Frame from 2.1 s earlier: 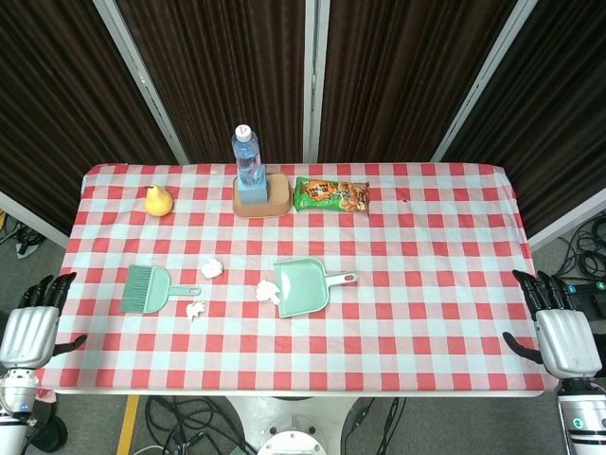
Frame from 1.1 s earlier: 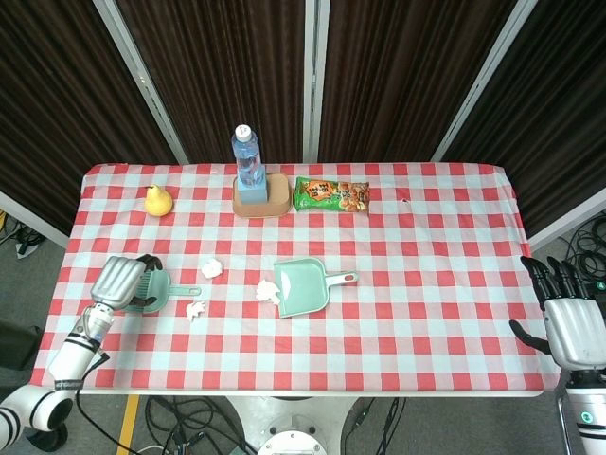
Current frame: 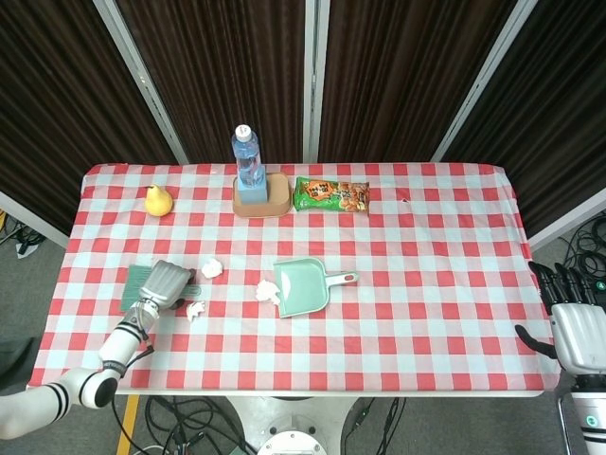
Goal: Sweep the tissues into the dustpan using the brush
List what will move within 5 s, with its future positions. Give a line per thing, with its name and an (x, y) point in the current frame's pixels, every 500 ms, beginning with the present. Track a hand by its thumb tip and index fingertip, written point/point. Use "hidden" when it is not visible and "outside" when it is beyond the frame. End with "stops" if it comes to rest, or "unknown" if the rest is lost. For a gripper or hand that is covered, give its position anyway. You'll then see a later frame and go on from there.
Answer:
green hand brush: (154, 289) (154, 289) (155, 289) (152, 284) (146, 288) (146, 294) (148, 295) (149, 296) (148, 295) (152, 291) (172, 281)
left robot hand: (183, 301)/(193, 275) (181, 298)/(191, 274) (182, 299)/(192, 276) (179, 293)/(186, 274) (172, 295)/(177, 277) (172, 300)/(177, 282) (175, 300)/(179, 283) (176, 301)/(180, 284) (174, 300)/(179, 282) (177, 291)/(180, 273) (194, 278)/(197, 261)
right robot hand: (517, 327)/(529, 263) (517, 327)/(531, 264) (518, 328)/(531, 264) (505, 323)/(508, 271) (436, 307)/(423, 270) (377, 295)/(363, 265) (341, 287)/(333, 264) (333, 284)/(326, 264) stops

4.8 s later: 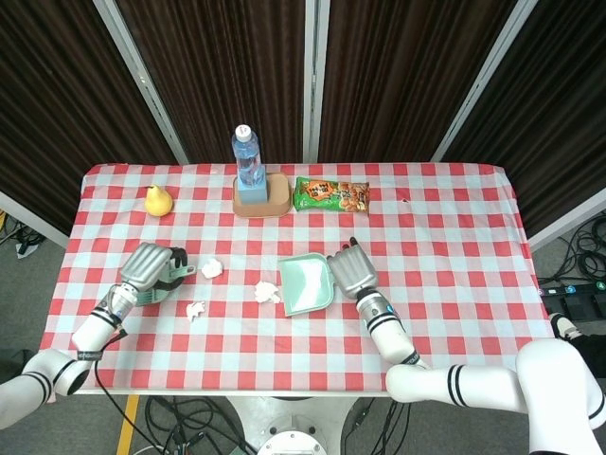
green hand brush: (159, 282) (192, 279) (232, 286) (244, 289) (207, 290) (199, 301) (232, 293) (257, 288) (262, 286) (243, 282) (209, 279)
green dustpan: (313, 282) (305, 288) (294, 286) (290, 287) (285, 290) (284, 292) (279, 293) (278, 292) (282, 289) (286, 286) (287, 285)
crumpled white tissue: (212, 268) hidden hidden hidden (251, 284) (250, 284) hidden hidden hidden (277, 273) (277, 271)
crumpled white tissue: (195, 310) (195, 310) (197, 312) (197, 312) (197, 312) hidden hidden hidden hidden (267, 295) (268, 292)
crumpled white tissue: (267, 293) (267, 293) (265, 294) (266, 300) (260, 304) (260, 306) (260, 307) (269, 304) (284, 299) stops
left robot hand: (181, 281)/(184, 263) (215, 275)/(218, 259) (253, 282)/(255, 265) (261, 286)/(263, 270) (224, 283)/(223, 267) (217, 294)/(215, 278) (249, 287)/(248, 270) (275, 280)/(274, 264) (279, 276)/(278, 260) (258, 274)/(257, 257) (229, 273)/(229, 256)
right robot hand: (337, 282)/(329, 258) (328, 285)/(319, 264) (317, 283)/(310, 262) (313, 285)/(305, 262) (308, 286)/(300, 264) (306, 287)/(298, 266) (302, 288)/(294, 266) (304, 291)/(294, 266) (312, 294)/(300, 265) (319, 294)/(306, 261) (328, 291)/(311, 249)

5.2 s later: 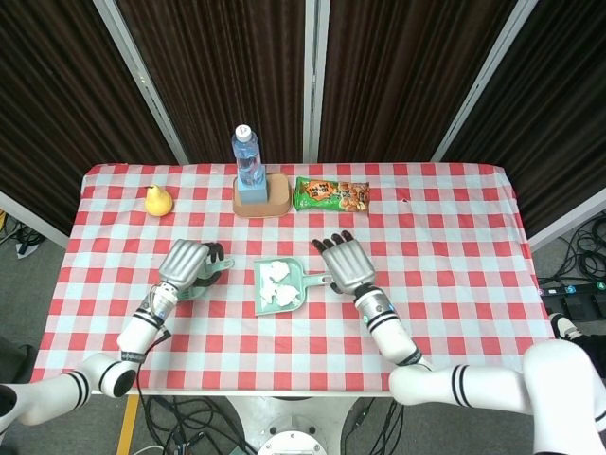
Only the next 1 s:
left robot hand: (220, 274)/(222, 257) (196, 267)/(201, 233) (90, 297)/(83, 257)
right robot hand: (333, 286)/(314, 242) (404, 276)/(389, 228) (489, 309)/(491, 251)

